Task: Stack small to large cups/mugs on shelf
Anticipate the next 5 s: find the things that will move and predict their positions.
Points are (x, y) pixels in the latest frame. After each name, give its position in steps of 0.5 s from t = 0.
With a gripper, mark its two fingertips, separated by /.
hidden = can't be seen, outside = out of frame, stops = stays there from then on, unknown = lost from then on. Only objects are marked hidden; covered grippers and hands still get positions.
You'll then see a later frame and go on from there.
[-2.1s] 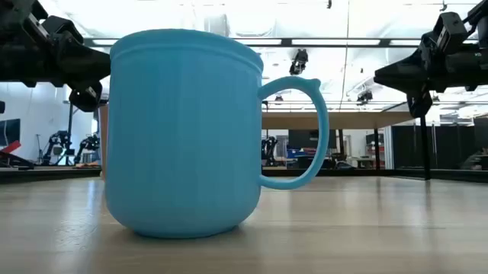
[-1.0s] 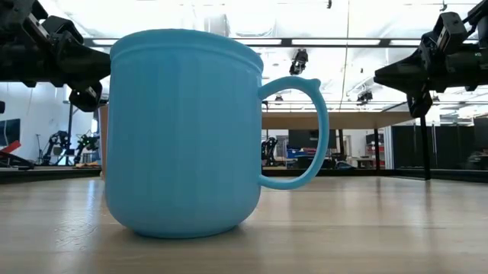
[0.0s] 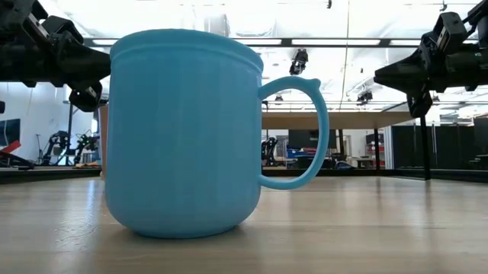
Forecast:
robot's left gripper: (118, 70)/(116, 67) (118, 70)/(116, 67) (116, 67)/(114, 64) (103, 44)/(101, 41) (140, 60)/(139, 58) (149, 76)/(148, 74) (118, 102)/(118, 101) (130, 94)/(130, 93) (134, 107)/(133, 106) (136, 93)/(136, 92) (135, 98)/(136, 98)
robot's right gripper: (374, 75)/(373, 79) (374, 75)/(373, 79) (376, 48)/(375, 53) outside (327, 1)/(327, 4) (313, 27)/(313, 30) (320, 14)/(320, 17) (324, 8)/(324, 12) stops

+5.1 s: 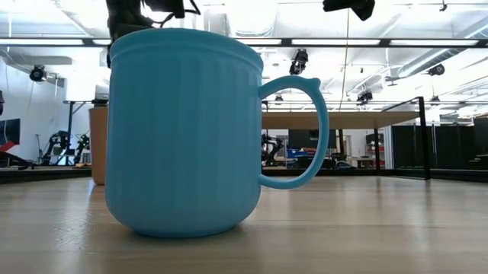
tan plastic cup: (115, 145) (115, 145) (115, 145) (124, 130) (168, 53) (227, 41) (250, 71) (247, 88) (249, 88) (257, 89) (264, 89)
robot's left gripper: (137, 99)/(138, 98) (136, 97)/(141, 92) (135, 112)/(141, 109) (135, 122)/(135, 122) (175, 21)/(175, 21) (235, 2)/(235, 2) (244, 54)/(244, 54) (242, 67)/(242, 67) (246, 67)/(247, 66) (260, 58)/(261, 58) (267, 53)/(268, 52)
robot's right gripper: (324, 6)/(324, 9) (324, 5)/(324, 9) (325, 6)/(325, 9) (325, 6)/(325, 9) (325, 6)/(325, 9) (324, 16)/(325, 19) stops

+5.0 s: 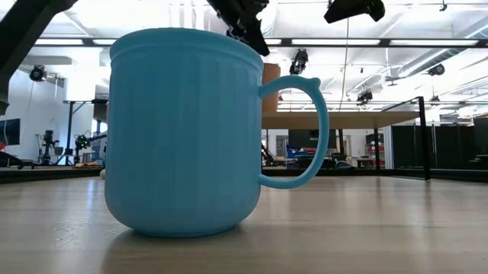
robot's left gripper: (267, 53)/(268, 52) (265, 58)/(266, 57) (238, 2)/outside outside outside outside outside outside stops
robot's right gripper: (325, 20)/(327, 22) (325, 20)/(327, 22) outside outside (481, 8)/(478, 15) outside outside outside outside outside outside

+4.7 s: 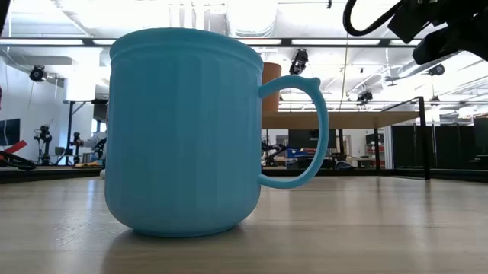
translucent orange faceted cup: hidden hidden hidden (396, 46) (368, 53) (340, 60) (313, 67) (312, 57) (315, 54) stops
robot's left gripper: outside outside outside outside outside (265, 18)/(267, 16) (276, 37)/(279, 35) (294, 41)/(296, 40) (298, 42)/(301, 40) (300, 41)/(302, 39) (301, 45)/(303, 43)
robot's right gripper: outside outside outside (402, 33)/(402, 33) (363, 40)/(363, 40) (330, 53)/(330, 53) (330, 59)/(330, 59) (332, 49)/(332, 49) stops

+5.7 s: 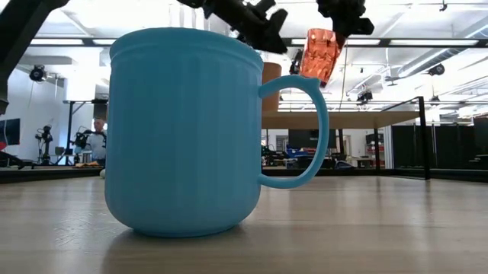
translucent orange faceted cup: (320, 57) (319, 69) (317, 81) (315, 89) (307, 89) stops
robot's left gripper: (284, 49)/(287, 48) (275, 35)/(277, 34) (273, 37)/(276, 36) (272, 38)/(275, 37) (271, 40)/(274, 39) (259, 35)/(261, 34) outside (185, 11)/(185, 3) (189, 34)/(188, 23) (197, 54)/(197, 43) (189, 53)/(188, 41)
robot's right gripper: (334, 48)/(334, 48) (331, 68)/(331, 68) (327, 76)/(327, 76) (321, 70)/(322, 71) (318, 76)/(321, 77) (325, 42)/(327, 44) outside/(336, 1) (342, 6)/(342, 11) (359, 7)/(359, 13) (380, 8)/(379, 13) (386, 11)/(385, 17)

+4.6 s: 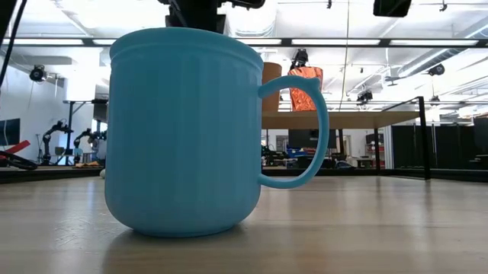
blue mug: (192, 132) (192, 132) (192, 132) (191, 130) (189, 130) (231, 121) (283, 110) (311, 61) (304, 75) (304, 64) (304, 61)
robot's left gripper: (196, 53)/(195, 41) (193, 56)/(192, 45) (194, 78)/(194, 68) (189, 80)/(189, 70) (177, 81)/(177, 70) (197, 74)/(197, 74) (262, 91)/(262, 91) (288, 53)/(288, 53) (283, 64)/(283, 64) (284, 52)/(284, 52) (285, 51)/(285, 51)
robot's right gripper: (383, 10)/(383, 16) (386, 11)/(385, 16) (386, 10)/(386, 16) (386, 11)/(386, 16) (383, 10)/(382, 15) (383, 10)/(382, 15) (375, 10)/(375, 16) (354, 27)/(354, 32) (337, 20)/(336, 25) (337, 30)/(336, 34) (334, 36)/(333, 39)

